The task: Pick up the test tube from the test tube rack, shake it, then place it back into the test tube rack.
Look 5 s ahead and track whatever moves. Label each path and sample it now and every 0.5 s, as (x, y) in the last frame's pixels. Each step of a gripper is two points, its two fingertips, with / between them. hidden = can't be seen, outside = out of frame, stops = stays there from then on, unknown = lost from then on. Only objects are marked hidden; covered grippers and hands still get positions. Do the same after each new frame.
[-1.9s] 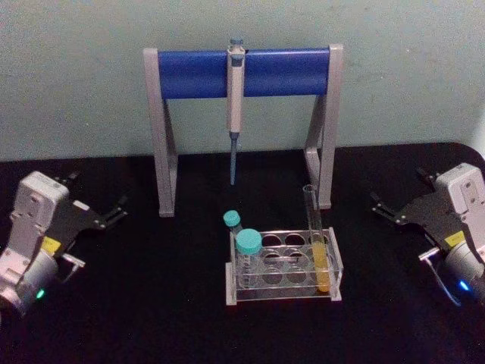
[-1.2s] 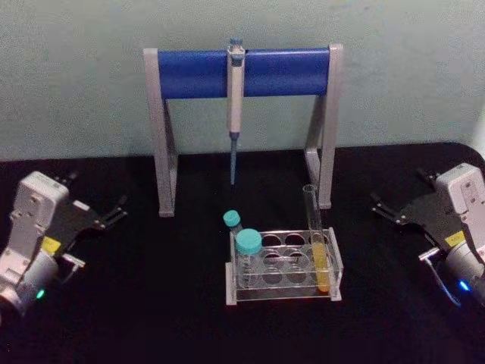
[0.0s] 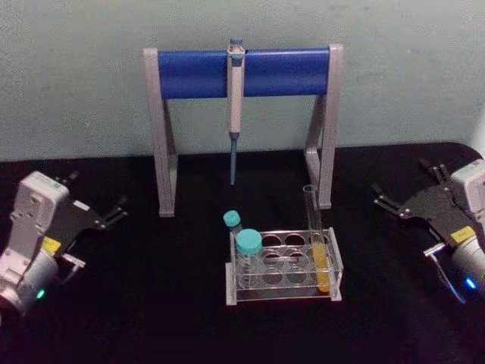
robot's right gripper: (378, 185)/(422, 161) (372, 190)/(416, 162) (357, 213)/(398, 181) (339, 222)/(376, 188) (320, 222)/(354, 189) (304, 219)/(336, 185) (298, 217)/(328, 184) (296, 216)/(326, 185) (296, 216)/(326, 185) (298, 212)/(323, 187) (306, 205)/(317, 194)

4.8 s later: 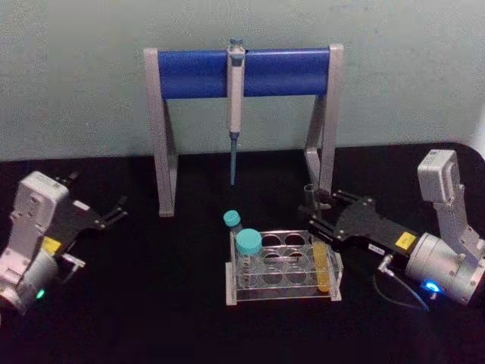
glass test tube with orange liquid: (318, 238) (320, 237) (322, 234) (324, 226) (330, 204) (330, 188) (325, 183) (320, 190) (323, 206) (343, 196) (328, 191)
robot's right gripper: (303, 207)/(318, 191) (308, 204)/(316, 196) (308, 204)/(316, 196) (311, 195)/(318, 186) (322, 172)/(330, 164) (324, 156)/(333, 147) (320, 152)/(329, 143) (309, 159)/(318, 150) (312, 178)/(320, 168) (345, 164)/(354, 155) (322, 152)/(331, 144)

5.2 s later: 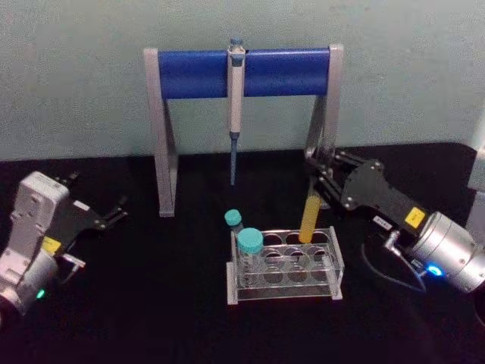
glass test tube with orange liquid: (315, 193) (325, 210) (339, 200) (325, 190) (301, 203) (314, 219) (322, 216) (311, 203) (308, 204) (324, 202) (330, 206)
robot's right gripper: (311, 158)/(319, 149) (314, 180)/(321, 171) (337, 166)/(345, 158) (320, 150)/(328, 142) (287, 167)/(294, 157) (297, 193)/(303, 183) (331, 171)/(339, 162) (306, 165)/(313, 156) (300, 171)/(307, 161) (317, 167)/(324, 158) (327, 172)/(335, 163)

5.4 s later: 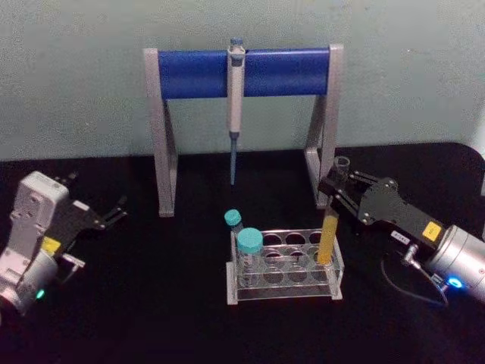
glass test tube with orange liquid: (333, 212) (330, 224) (329, 230) (326, 234) (325, 237) (325, 237) (321, 237) stops
robot's right gripper: (326, 178)/(333, 170) (323, 191)/(330, 183) (320, 196)/(327, 189) (317, 201)/(324, 193) (314, 204)/(320, 197) (315, 205)/(321, 197) (312, 206)/(322, 195) (305, 213)/(328, 188) (304, 216)/(331, 186) (341, 160)/(381, 127) (388, 166)/(437, 153)

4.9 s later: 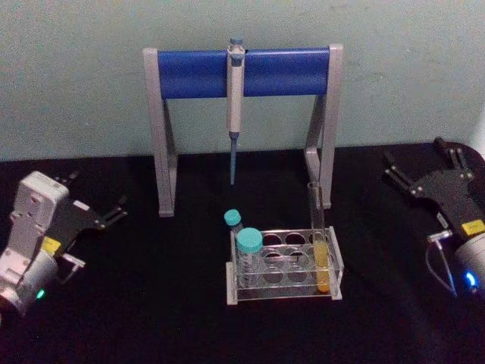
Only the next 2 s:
robot's right gripper: (389, 154)/(439, 140) (381, 190)/(426, 183) stops

